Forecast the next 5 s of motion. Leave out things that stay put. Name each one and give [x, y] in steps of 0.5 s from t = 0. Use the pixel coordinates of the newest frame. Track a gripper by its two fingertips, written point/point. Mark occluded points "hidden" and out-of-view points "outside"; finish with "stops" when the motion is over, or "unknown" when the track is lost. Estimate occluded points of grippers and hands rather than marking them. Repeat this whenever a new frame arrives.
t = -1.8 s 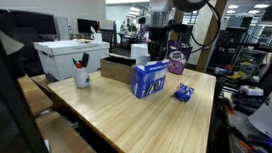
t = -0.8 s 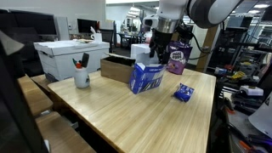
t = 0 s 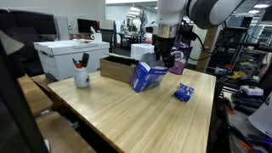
blue Oreo box: [149, 77] [154, 78] [154, 78] [154, 78] [154, 78] [155, 79] [154, 78] [154, 78] [153, 77] [152, 75] [150, 75]
gripper: [158, 61]/[165, 71] [161, 61]/[170, 69] [161, 61]/[169, 69] [158, 58]/[165, 66] [156, 53]/[163, 61] [156, 48]/[163, 55] [159, 51]/[165, 59] [164, 56]/[168, 61] [162, 58]/[165, 62] [160, 61]/[161, 62] [158, 61]/[158, 61]

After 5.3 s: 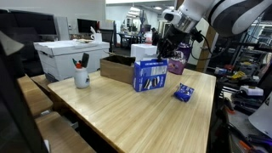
blue Oreo box: [150, 75] [150, 75] [152, 75] [153, 75] [153, 76] [154, 75] [156, 74] [157, 73] stops
gripper: [158, 60]/[158, 61] [161, 60]/[162, 60] [164, 61]/[165, 62] [165, 62]/[166, 63] [165, 67]/[165, 68] [165, 67]/[166, 68] [167, 67]/[168, 68] [165, 60]/[165, 65] [165, 49]/[163, 61] [170, 44]/[166, 59] [174, 46]/[172, 58]

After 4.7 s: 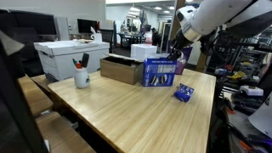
gripper: [172, 43]/[168, 57] [175, 50]/[173, 61] [173, 53]/[177, 64] [176, 52]/[181, 61] [184, 60]/[194, 66] [182, 62]/[195, 69] [179, 68]/[194, 75] [175, 75]/[191, 82] [172, 82]/[188, 89] [172, 86]/[189, 93] [172, 88]/[189, 94]

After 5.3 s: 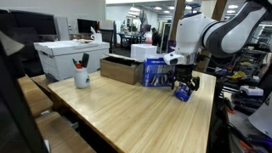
small blue snack packet: [183, 92] [180, 90] [178, 88] [174, 79] [171, 68] [169, 55] [166, 46] [164, 44] [162, 46] [160, 47] [158, 47]
gripper: [173, 89]/[188, 95] [175, 90]/[184, 94] [173, 90]/[175, 91] [169, 83]/[169, 83] [166, 69]/[166, 70] [163, 56]/[164, 56] [160, 47]/[160, 47] [157, 43]/[157, 43] [155, 46]/[155, 46] stops

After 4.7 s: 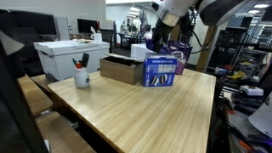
small blue snack packet: [159, 47] [158, 48] [158, 49] [158, 51] [158, 52] [159, 54] hidden hidden hidden hidden hidden
gripper: [153, 45]/[153, 46] [153, 45]/[153, 46] [153, 47]/[153, 47] [154, 48]/[154, 49] [154, 50]/[154, 50] [155, 52]/[155, 53] [156, 51]/[155, 58] [159, 49]/[157, 60] [169, 48]/[164, 60] [175, 45]/[168, 57] [178, 45]/[169, 56]

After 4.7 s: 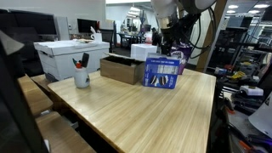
blue Oreo box: [161, 73] [161, 73] [161, 73] [161, 73] [161, 73] [161, 73] [160, 73] [158, 73] [155, 73] [153, 73] [152, 73]
gripper: [178, 45]/[169, 56] [179, 44]/[169, 55] [186, 41]/[175, 51] [192, 47]/[184, 55] [189, 54]/[186, 57] [185, 59]/[185, 59] [183, 61]/[183, 61] [179, 62]/[178, 62] [175, 63]/[175, 63] [171, 63]/[171, 63] [171, 61]/[171, 61]

